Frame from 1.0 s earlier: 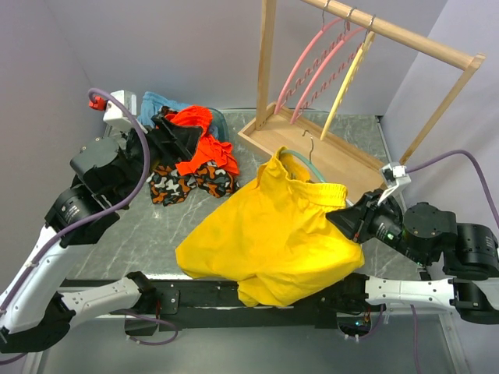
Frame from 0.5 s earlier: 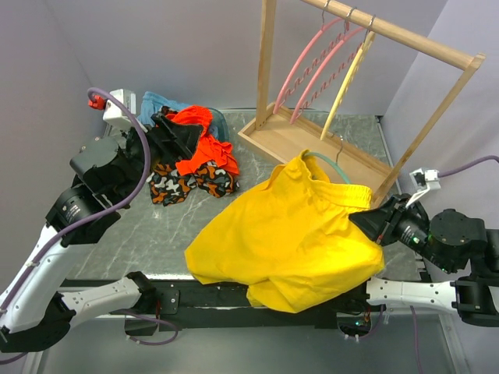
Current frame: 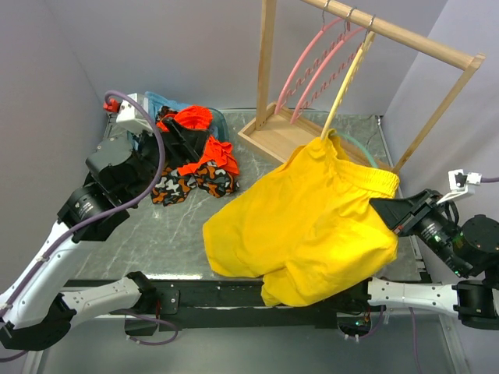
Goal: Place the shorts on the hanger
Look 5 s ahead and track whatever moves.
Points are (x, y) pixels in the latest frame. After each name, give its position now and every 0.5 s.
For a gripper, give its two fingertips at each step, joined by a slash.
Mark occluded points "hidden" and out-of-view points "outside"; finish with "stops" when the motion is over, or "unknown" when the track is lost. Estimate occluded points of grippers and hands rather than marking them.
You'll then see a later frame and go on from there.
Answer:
yellow shorts: (307, 223) (327, 187) (339, 176) (352, 166) (364, 163) (365, 159) (361, 159) stops
teal hanger: (360, 157) (386, 121) (391, 105) (397, 90) (414, 82) (414, 76) (404, 83) stops
robot's left gripper: (187, 133)/(208, 131) (191, 135)/(213, 133) (195, 136)/(216, 134) (198, 136)/(219, 134) (201, 134)/(222, 132) (203, 133)/(224, 131) (202, 136)/(223, 134) (209, 150)/(231, 148) (218, 170)/(239, 168) (223, 180)/(243, 177) (224, 180)/(244, 177)
robot's right gripper: (370, 197)/(372, 197) (367, 159)/(370, 160) (361, 136)/(365, 138) (362, 125)/(366, 127) (380, 113)/(383, 115) (382, 104)/(385, 106) (372, 110)/(379, 114) (361, 129)/(386, 144) (334, 181)/(357, 192) (313, 198)/(337, 207) (324, 206)/(351, 218)

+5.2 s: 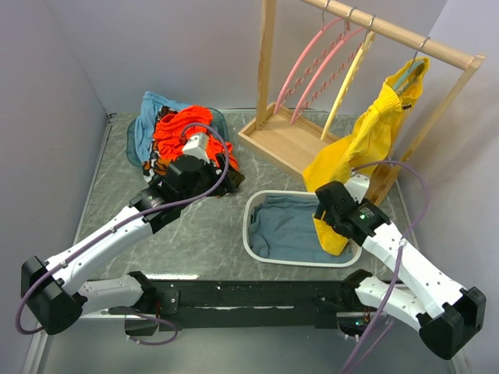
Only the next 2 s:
yellow shorts: (360, 154) (359, 136) (360, 127) (365, 132) (363, 135)
yellow hanger: (348, 82) (346, 75) (345, 69) (346, 68) (348, 73)
pink hanger: (326, 72) (326, 68) (328, 64) stops
robot's left gripper: (223, 179)/(243, 176) (223, 179)/(242, 176) (221, 178)/(240, 175) (218, 188)/(241, 184) (215, 205)/(237, 200)
robot's right gripper: (325, 211)/(346, 220) (313, 165)/(313, 165) (311, 136)/(311, 136) (294, 175)/(316, 182) (261, 218)/(284, 215)

